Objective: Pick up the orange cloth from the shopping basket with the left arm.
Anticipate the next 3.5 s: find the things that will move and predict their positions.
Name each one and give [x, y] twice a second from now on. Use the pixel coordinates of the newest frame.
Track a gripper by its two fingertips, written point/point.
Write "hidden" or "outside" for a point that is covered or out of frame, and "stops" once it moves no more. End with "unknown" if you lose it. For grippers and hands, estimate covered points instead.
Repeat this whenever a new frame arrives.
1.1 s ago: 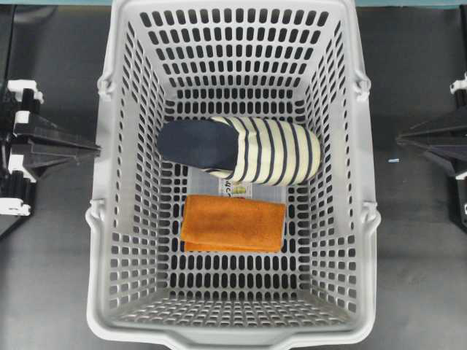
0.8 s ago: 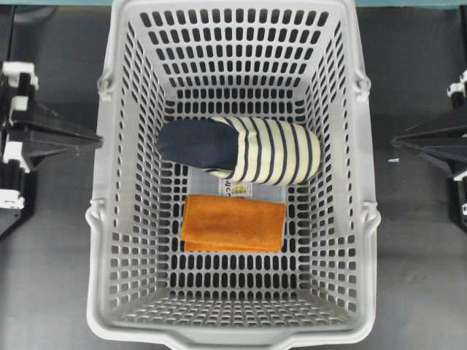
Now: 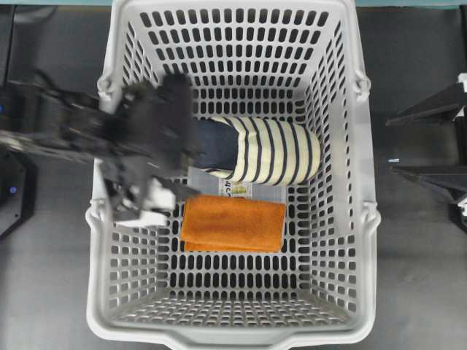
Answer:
orange cloth: [233, 223] [233, 223] [233, 223] [234, 216] [237, 188] [238, 165] stops
robot's left gripper: [211, 146]/[208, 194] [254, 188]/[247, 245] [246, 200]/[239, 251] [239, 217]/[237, 229] [258, 165]/[257, 181] [250, 149]/[250, 165] stops

